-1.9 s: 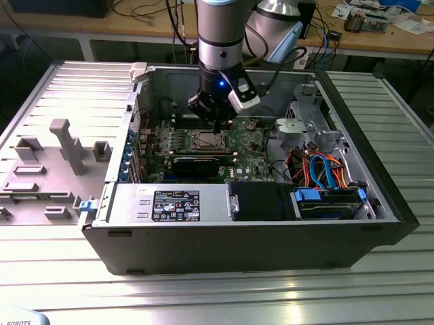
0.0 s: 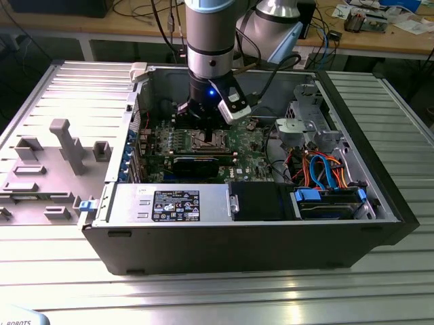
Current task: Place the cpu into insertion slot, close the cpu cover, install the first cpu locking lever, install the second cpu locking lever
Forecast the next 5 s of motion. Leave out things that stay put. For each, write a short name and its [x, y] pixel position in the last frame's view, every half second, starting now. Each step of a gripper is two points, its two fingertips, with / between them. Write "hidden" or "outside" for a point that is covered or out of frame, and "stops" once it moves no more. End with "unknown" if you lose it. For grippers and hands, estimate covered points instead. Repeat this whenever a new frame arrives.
metal CPU locking lever: [215, 143] [215, 143] [215, 143] [214, 144] [213, 144] [211, 145] [209, 146] [209, 147] stops
gripper: [209, 140]/[208, 140] [209, 140]/[208, 140] [209, 140]/[208, 140] [206, 140]/[206, 140] [204, 141]/[204, 141] [202, 143]/[202, 143] [199, 144]/[198, 144] [197, 146]/[197, 146] [197, 146]/[197, 146] [196, 147]/[196, 147] [194, 148]/[193, 148]

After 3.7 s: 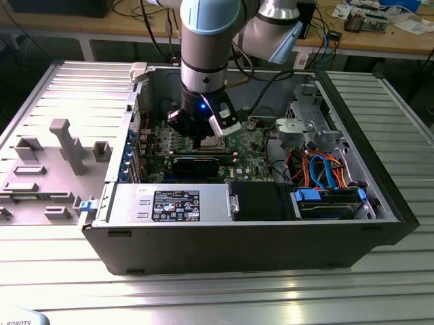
gripper: [197, 146]/[197, 146] [197, 147]/[197, 147] [195, 148]/[195, 148] [193, 148]/[193, 148] [193, 150]/[192, 150] stops

